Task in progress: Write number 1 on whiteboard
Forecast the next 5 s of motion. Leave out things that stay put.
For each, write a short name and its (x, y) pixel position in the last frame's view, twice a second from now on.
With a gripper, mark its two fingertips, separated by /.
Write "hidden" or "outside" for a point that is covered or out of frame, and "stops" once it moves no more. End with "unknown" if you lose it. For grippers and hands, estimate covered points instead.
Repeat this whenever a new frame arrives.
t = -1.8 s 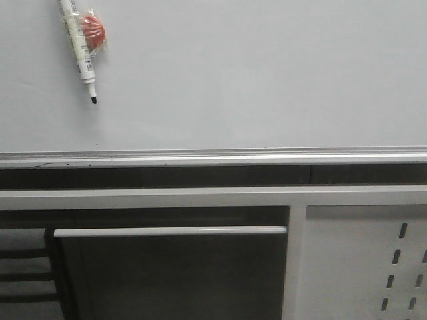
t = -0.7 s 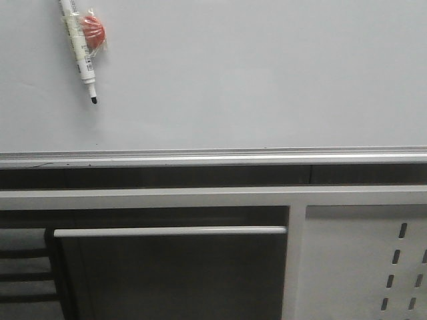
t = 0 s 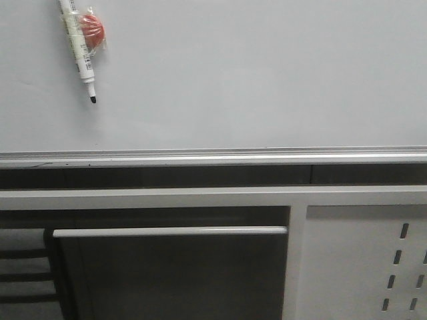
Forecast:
white marker with taped red magnet: (79, 36) (79, 36) (79, 36) (79, 36) (79, 36) (87, 35) (123, 35) (216, 92) (256, 100) (278, 92) (302, 71)
robot's left gripper: outside outside outside outside (41, 30)/(73, 22) (82, 32)/(103, 27) (119, 27)/(126, 27) (220, 118)/(224, 124) (269, 117)/(274, 124) (277, 112)/(282, 118) (265, 93)/(283, 106)

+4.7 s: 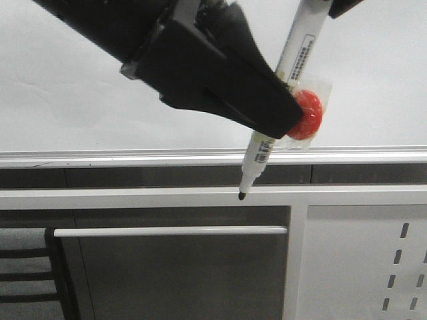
white marker with taped red magnet: (288, 89) (312, 60) (336, 30) (360, 0) (313, 24) (272, 44) (254, 42) (236, 40) (222, 41) (213, 43) (213, 45)
robot's left gripper: (277, 112)/(283, 118) (220, 43)/(251, 47) outside outside outside outside outside (190, 21)/(190, 21) (197, 35)/(206, 36) (194, 60)/(204, 66) (206, 52)/(215, 56)
robot's right gripper: outside outside outside outside outside (330, 5)/(339, 4) outside outside outside outside outside

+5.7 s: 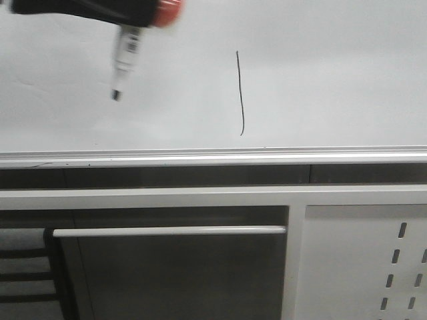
white marker with taped red magnet: (139, 12) (41, 12) (77, 17) (93, 23) (95, 26) stops
robot's left gripper: (135, 5)/(142, 6) (45, 6)/(54, 6) (75, 9)/(84, 9) (97, 21)/(106, 20) (86, 22)/(116, 19) outside outside stops

